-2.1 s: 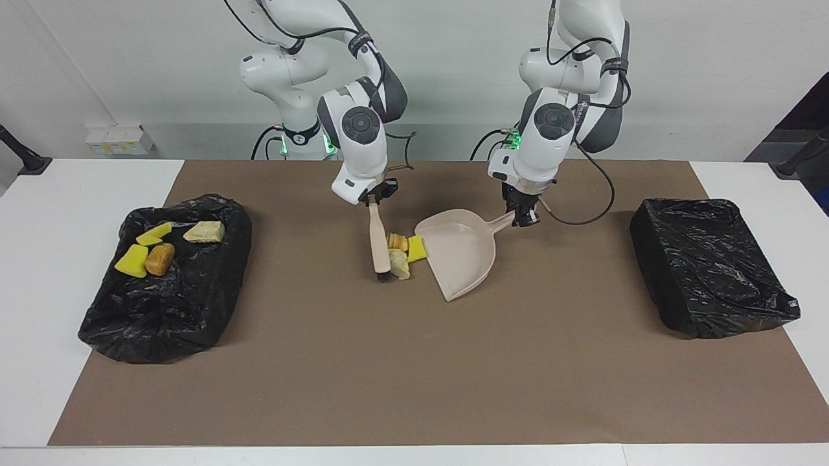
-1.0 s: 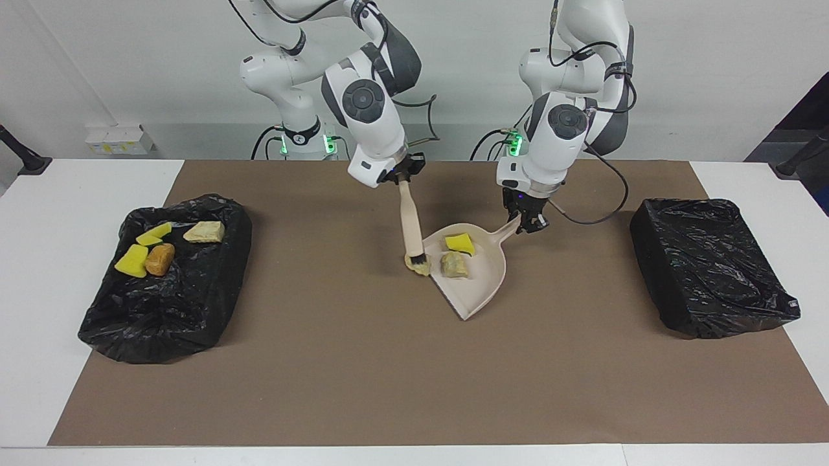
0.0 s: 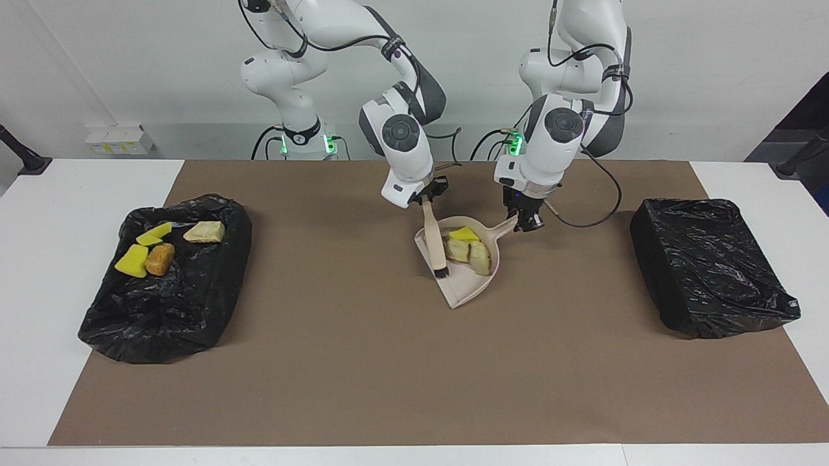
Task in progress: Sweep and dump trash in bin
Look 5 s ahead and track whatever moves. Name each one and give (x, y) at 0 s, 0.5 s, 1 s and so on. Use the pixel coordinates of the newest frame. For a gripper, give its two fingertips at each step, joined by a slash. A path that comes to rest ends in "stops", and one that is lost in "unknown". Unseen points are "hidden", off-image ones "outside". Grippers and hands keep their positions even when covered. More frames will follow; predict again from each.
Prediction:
beige hand brush: (433, 236) (414, 230) (408, 217) (430, 200) (421, 198) stops
beige dustpan: (461, 258) (478, 264) (551, 272) (658, 266) (732, 238) (763, 231) (764, 220) (773, 211) (762, 218) (751, 226) (742, 232)
yellow sponge piece: (462, 236) (471, 241) (532, 253) (623, 252) (693, 224) (717, 222) (703, 219) (709, 227) hidden hidden hidden
rounded bread piece: (457, 250) (473, 260) (543, 269) (643, 266) (712, 237) (729, 239) (697, 243) stops
ragged bread piece: (479, 258) (498, 260) (568, 265) (669, 259) (743, 232) (763, 233) (714, 254) stops
robot's left gripper: (510, 222)/(516, 231) (513, 216)/(521, 223) (569, 217)/(581, 222) (650, 202)/(664, 205) (732, 174)/(748, 176) (786, 163)/(803, 166) (804, 151)/(820, 156) outside (810, 151)/(827, 157) (810, 151)/(827, 157) (794, 161)/(811, 167)
robot's right gripper: (420, 203)/(428, 201) (404, 195)/(413, 193) (398, 177)/(408, 176) (421, 171)/(429, 171) (412, 167)/(438, 166) (388, 156)/(425, 155) (311, 163)/(355, 160) (248, 171)/(296, 171) (194, 173)/(243, 174) (198, 170)/(246, 170) (189, 170)/(236, 171)

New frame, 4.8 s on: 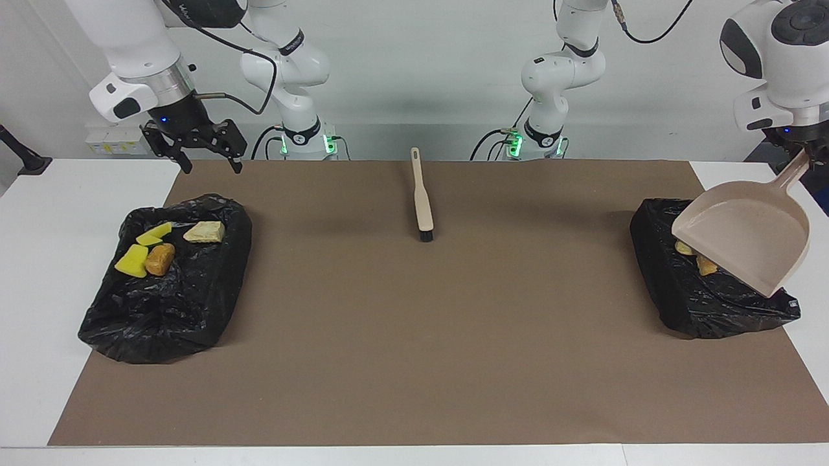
beige dustpan: (745, 230) (739, 235) (733, 239) (727, 242) (706, 256) (639, 273) (527, 284) (448, 299) (414, 306) stops
robot's left gripper: (803, 155)/(821, 161) (789, 163)/(806, 169) (789, 163)/(806, 169) (775, 169)/(793, 175) (733, 188)/(750, 193) (659, 203)/(675, 206) (517, 214)/(531, 214) (425, 243)/(437, 243) (401, 249)/(413, 249) (399, 255)/(427, 253) (478, 247)/(516, 244)

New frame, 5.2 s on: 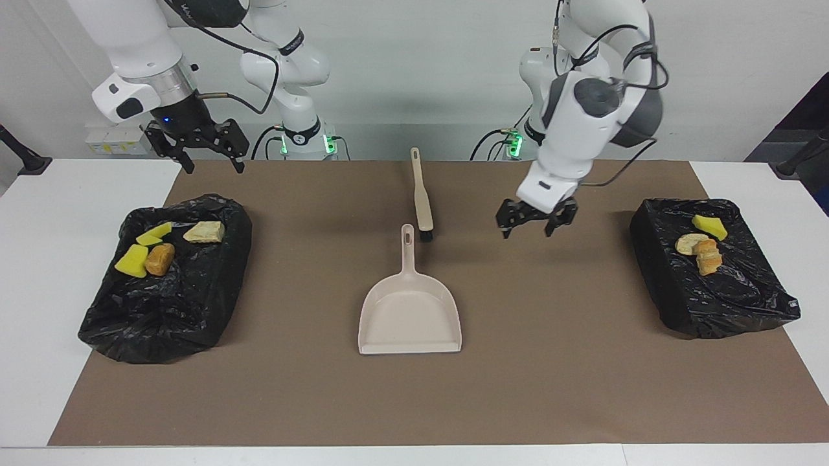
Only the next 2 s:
robot's left gripper: (510, 235)/(549, 233) (584, 210)/(623, 209) (634, 201)/(674, 200) (658, 167)/(702, 165) (636, 162)/(681, 162)

